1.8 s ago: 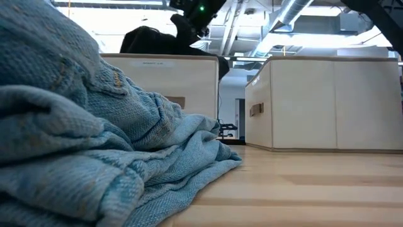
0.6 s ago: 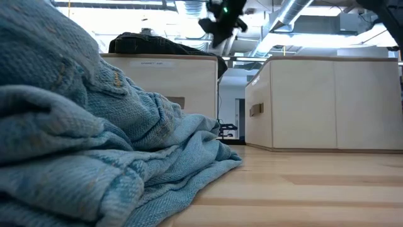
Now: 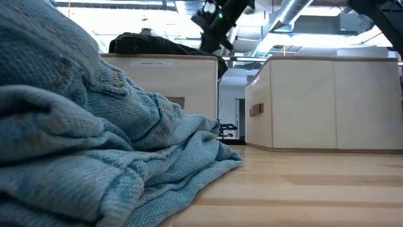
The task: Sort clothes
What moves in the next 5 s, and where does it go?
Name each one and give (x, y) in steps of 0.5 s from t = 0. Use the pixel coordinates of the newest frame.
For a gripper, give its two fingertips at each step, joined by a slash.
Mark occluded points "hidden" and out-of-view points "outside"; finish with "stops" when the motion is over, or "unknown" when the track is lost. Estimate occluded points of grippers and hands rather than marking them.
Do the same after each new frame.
black jeans: (162, 54) (162, 54) (162, 54) (162, 54) (161, 54) (160, 57) (158, 69) (158, 75) stops
right gripper: (197, 60)/(202, 62) (203, 56)/(208, 57) (210, 51)/(213, 52) (217, 62)/(221, 63) (204, 69)/(208, 70) (186, 66)/(190, 68) (187, 84)/(191, 86) (190, 92)/(194, 93) outside outside outside

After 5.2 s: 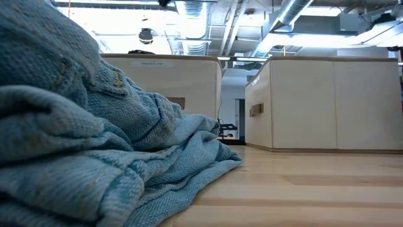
light blue jeans: (85, 131) (85, 131) (85, 131) (86, 130) (86, 129) (87, 128) (90, 128) (91, 128) (90, 126) (92, 124) (161, 105)
left gripper: outside outside (184, 90)/(173, 90) (161, 105)/(159, 105) (131, 125)/(142, 125) (127, 131)/(136, 131) (142, 122)/(152, 121) (135, 127)/(147, 127) (126, 134)/(137, 135) (130, 134)/(135, 134) (171, 98)/(175, 98)

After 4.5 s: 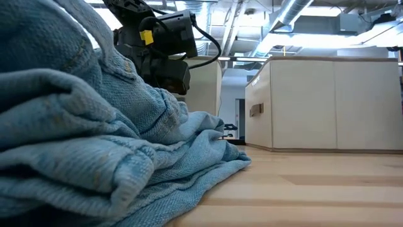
light blue jeans: (92, 124) (161, 105) (230, 87) (292, 63) (294, 23) (276, 5) (290, 30) hidden hidden hidden hidden
left gripper: (130, 134)/(135, 134) (171, 98)/(175, 98) (212, 61)/(214, 62) (247, 29)/(249, 31) outside outside (280, 3)/(281, 8) (281, 6)/(281, 14) (283, 8)/(281, 21) (283, 5)/(278, 21) outside

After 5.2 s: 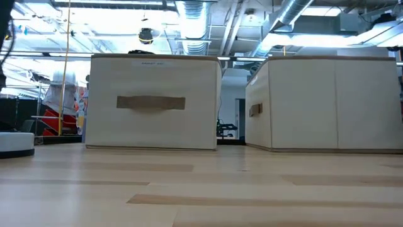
left gripper: outside outside outside outside (118, 11)/(116, 9) (117, 13)/(114, 10) (114, 14)/(112, 11) (114, 17)/(113, 11) (122, 26)/(122, 15) (128, 40)/(130, 30) (128, 40)/(132, 31)

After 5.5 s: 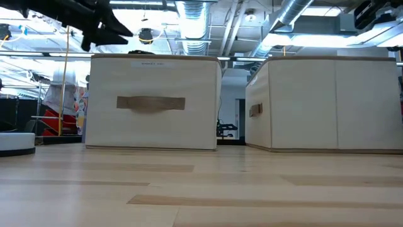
left gripper: (128, 42)/(133, 35) (130, 39)/(132, 35) (127, 31)/(127, 28) (120, 45)/(120, 42) (122, 55)/(122, 52) (115, 57)/(115, 54) (110, 59)/(110, 56) (110, 54)/(110, 51) (109, 53)/(109, 50) (106, 47)/(106, 43) (105, 46)/(105, 42)
right gripper: (334, 0)/(336, 0) (334, 0)/(336, 0) (334, 0)/(336, 0) (334, 0)/(336, 0) (335, 0)/(337, 0) (336, 0)/(338, 0) (340, 0)/(342, 0) (341, 0)/(343, 0) (342, 0)/(344, 0) stops

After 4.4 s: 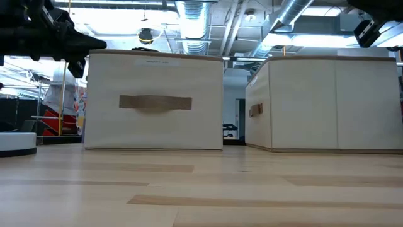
right gripper: (345, 1)/(346, 0) (344, 1)/(346, 0) (343, 1)/(345, 0) (340, 0)/(342, 0) (332, 15)/(334, 11) (331, 25)/(332, 22) (329, 39)/(331, 36) (329, 51)/(330, 48) stops

